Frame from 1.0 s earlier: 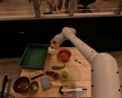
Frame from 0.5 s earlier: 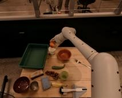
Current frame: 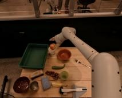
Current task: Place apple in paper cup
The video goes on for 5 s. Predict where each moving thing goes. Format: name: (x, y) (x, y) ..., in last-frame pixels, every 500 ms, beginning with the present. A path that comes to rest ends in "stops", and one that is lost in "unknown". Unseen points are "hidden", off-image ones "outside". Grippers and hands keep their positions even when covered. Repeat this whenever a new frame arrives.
red-orange apple: (53, 47) (52, 50) stops

